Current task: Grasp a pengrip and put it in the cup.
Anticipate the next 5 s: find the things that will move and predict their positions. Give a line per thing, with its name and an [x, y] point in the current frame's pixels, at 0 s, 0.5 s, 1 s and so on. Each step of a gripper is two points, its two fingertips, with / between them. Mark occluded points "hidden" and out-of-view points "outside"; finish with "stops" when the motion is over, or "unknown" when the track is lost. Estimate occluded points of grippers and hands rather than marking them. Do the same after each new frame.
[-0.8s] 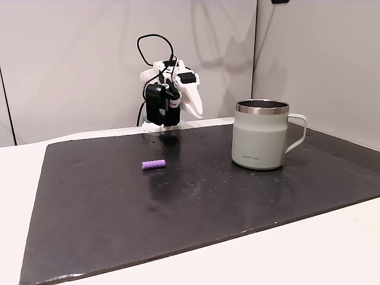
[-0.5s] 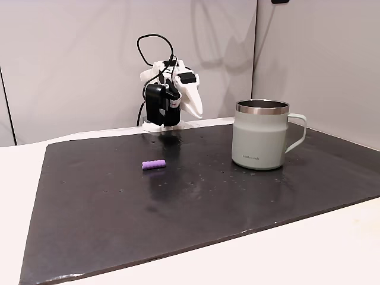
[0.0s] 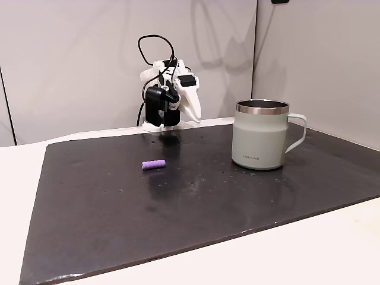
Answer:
purple pen grip: [154, 164] [154, 164] [154, 164] [154, 164] [154, 164] [154, 164] [154, 164] [152, 152] [157, 108] [197, 91] [236, 75]
white robot gripper: [199, 119]/[198, 122] [179, 87]/[177, 94] [171, 103]/[166, 107] [162, 119]/[156, 121] [154, 138]/[147, 136] [150, 164]/[143, 157] [159, 171]/[151, 163] [154, 154]/[151, 152] [159, 109]/[156, 107] [200, 92]/[195, 90] [240, 75]/[235, 74]

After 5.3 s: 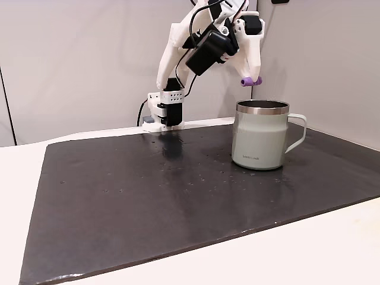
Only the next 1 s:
purple pen grip: [251, 81] [269, 107] hidden
white robot gripper: [255, 81]/[249, 80] [278, 72]/[258, 84] [289, 54]/[255, 84]

